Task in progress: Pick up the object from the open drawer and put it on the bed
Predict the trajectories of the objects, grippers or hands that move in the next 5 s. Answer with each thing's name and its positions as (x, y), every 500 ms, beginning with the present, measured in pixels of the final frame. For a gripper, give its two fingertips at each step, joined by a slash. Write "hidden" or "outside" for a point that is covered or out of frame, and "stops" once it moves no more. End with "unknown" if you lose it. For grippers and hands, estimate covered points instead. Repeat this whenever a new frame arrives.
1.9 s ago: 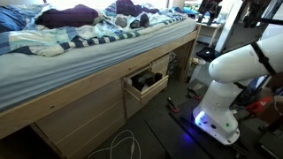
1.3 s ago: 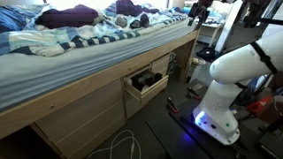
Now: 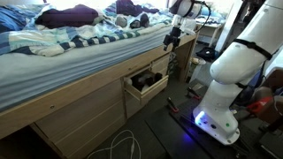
gripper: (172, 52)/(165, 51) (172, 53)/(165, 52) (175, 55)/(166, 56) (173, 57)/(163, 57) (171, 58)/(161, 58) (169, 64)/(160, 66) (170, 68)/(161, 70) (168, 67)/(159, 70) (166, 70)/(158, 72) (166, 74)/(158, 77) (168, 73)/(160, 76)

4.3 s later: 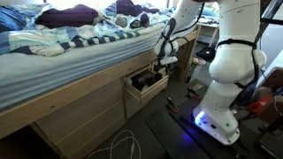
gripper: (166, 72)/(158, 75) (168, 74)/(160, 77) (168, 73)/(160, 76) (167, 73)/(159, 76) (166, 75)/(159, 77) (166, 74)/(158, 77) (164, 74)/(157, 76) (162, 74)/(155, 77) (162, 76)/(155, 78) (160, 77)/(156, 78) (160, 75)/(157, 76)

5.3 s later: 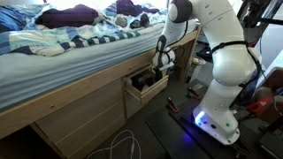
black sock: (159, 76) (161, 73) (164, 70) (167, 67) (169, 61) (169, 60) (162, 60) (157, 56) (156, 49) (157, 43) (157, 41)
gripper: (161, 73)/(158, 74) (163, 70)/(161, 71) (166, 67)/(163, 68) (169, 62)/(166, 64) (171, 56)/(168, 58) (171, 55)/(168, 57) (163, 56)/(161, 58) (159, 53)/(157, 55) (158, 45)/(156, 47) (159, 38)/(157, 40) (159, 38)/(157, 40)

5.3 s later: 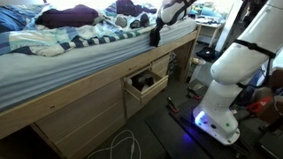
black sock: (155, 38) (155, 28) (153, 19) (143, 16) (133, 15) (125, 15) (129, 20) (132, 23) (134, 23) (138, 23) (138, 23)
gripper: (157, 34)/(155, 36) (157, 24)/(155, 26) (157, 11)/(155, 14) (148, 2)/(145, 5) (136, 10)/(134, 13) (129, 9)/(127, 11) (134, 11)/(129, 16) (138, 11)/(132, 18) (142, 12)/(136, 19) (149, 13)/(142, 19) (147, 17)/(141, 23)

